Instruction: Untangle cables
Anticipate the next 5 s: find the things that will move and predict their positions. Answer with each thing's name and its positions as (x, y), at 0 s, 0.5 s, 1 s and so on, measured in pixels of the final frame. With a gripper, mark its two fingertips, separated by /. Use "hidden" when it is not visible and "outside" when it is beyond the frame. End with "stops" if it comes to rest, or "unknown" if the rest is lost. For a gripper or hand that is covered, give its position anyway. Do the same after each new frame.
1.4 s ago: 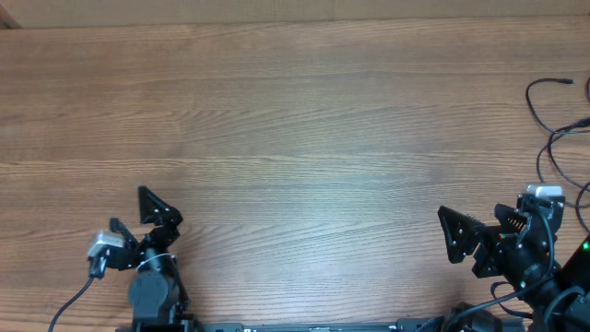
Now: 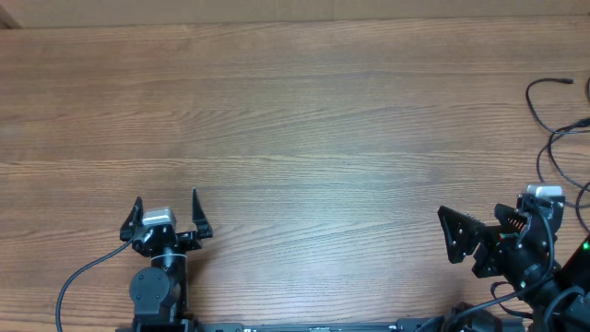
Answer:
robot's left gripper: (143, 199)/(194, 192) (157, 196)/(207, 194) stops
robot's right gripper: (442, 211)/(493, 206) (442, 211)/(493, 206) (442, 211)/(493, 206) (442, 211)/(494, 206) (441, 204)/(497, 194) (428, 174)/(485, 159) (418, 189)/(471, 174) (432, 180)/(491, 171) (441, 181)/(491, 185) (427, 186)/(478, 182) (428, 186)/(480, 182)

